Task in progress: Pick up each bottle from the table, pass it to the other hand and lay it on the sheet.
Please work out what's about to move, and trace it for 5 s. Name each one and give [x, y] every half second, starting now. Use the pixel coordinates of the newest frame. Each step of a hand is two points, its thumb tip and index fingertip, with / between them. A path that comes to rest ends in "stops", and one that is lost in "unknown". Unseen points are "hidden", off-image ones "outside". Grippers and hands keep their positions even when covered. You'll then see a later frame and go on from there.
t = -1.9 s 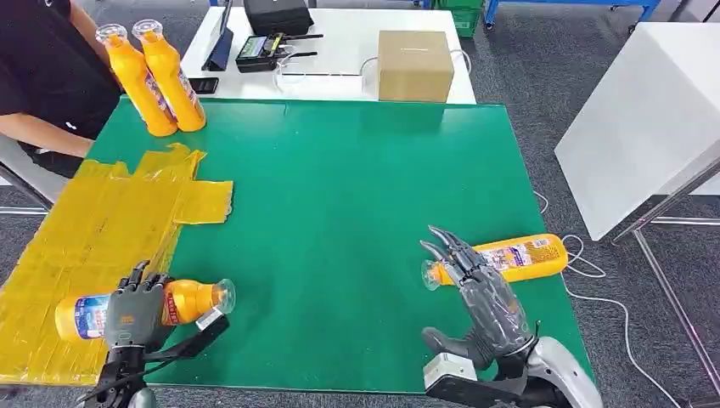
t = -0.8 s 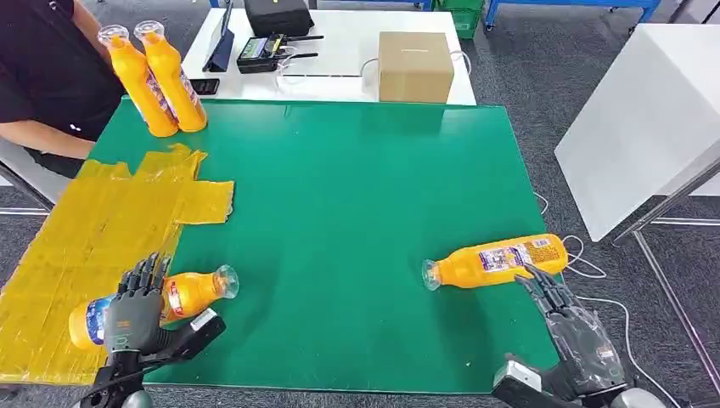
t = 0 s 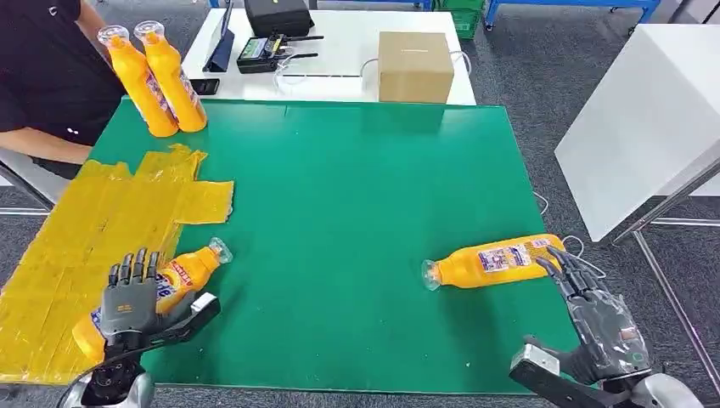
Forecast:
orange juice bottle: [148, 298] [146, 294] [146, 294] [146, 290] [141, 252] [116, 150] [105, 88] [111, 87] stops
left robot hand: [180, 296]/[155, 251] [183, 292]/[155, 242] [142, 279]/[115, 229] [109, 289]/[79, 225] [110, 285]/[77, 219] [113, 280]/[81, 212] [116, 274]/[86, 204] [118, 267]/[92, 198] [117, 263]/[93, 193] [117, 258]/[95, 188] [118, 257]/[97, 187]
right robot hand: [525, 339]/[537, 259] [530, 345]/[542, 264] [549, 375]/[560, 295] [578, 358]/[599, 292] [578, 333]/[605, 274] [563, 305]/[591, 253] [545, 277]/[572, 231] [525, 262]/[547, 221] [510, 268]/[526, 227] [495, 274]/[504, 232] [506, 281]/[516, 246]
human hand: outside outside [87, 177]/[88, 194] [125, 220]/[143, 241] [134, 228]/[147, 248] [106, 142]/[124, 163] [92, 91]/[105, 113] [96, 91]/[98, 115] outside outside outside

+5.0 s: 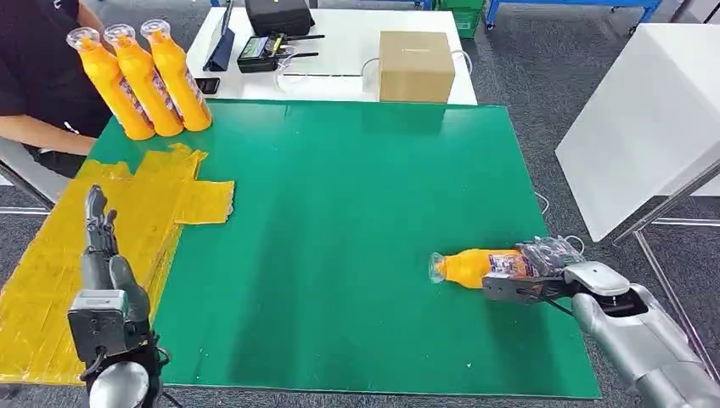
orange juice bottle: [501, 266] [474, 227] [426, 206] [366, 223] [326, 233] [287, 243] [255, 253] [252, 263] [249, 273] [245, 282] [240, 289]
left robot hand: [118, 257]/[97, 187] [127, 271]/[172, 213] [169, 305]/[191, 234] [238, 308]/[209, 225] [243, 302]/[208, 216] [248, 296]/[207, 207] [253, 293]/[210, 200] [258, 301]/[229, 202] [263, 308]/[247, 204] [266, 312]/[254, 218] [268, 312]/[243, 250]
right robot hand: [506, 281]/[516, 246] [493, 247]/[497, 208] [452, 235]/[445, 180] [399, 252]/[385, 195] [367, 261]/[350, 202] [335, 271]/[314, 209] [308, 280]/[284, 217] [299, 290]/[278, 229] [291, 301]/[272, 242] [285, 309]/[267, 250] [283, 314]/[266, 252]

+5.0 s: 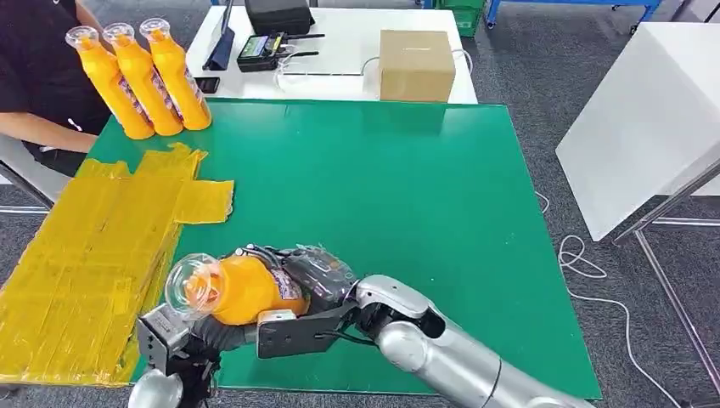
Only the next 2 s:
orange juice bottle: [240, 289] [231, 285] [198, 291] [166, 297] [134, 303]
left robot hand: [268, 312]/[243, 250] [271, 305]/[225, 247] [233, 308]/[202, 255] [195, 310]/[179, 263] [158, 312]/[156, 271]
right robot hand: [283, 314]/[266, 252] [281, 334]/[252, 249] [307, 331]/[287, 243] [333, 328]/[321, 237] [359, 325]/[356, 231]

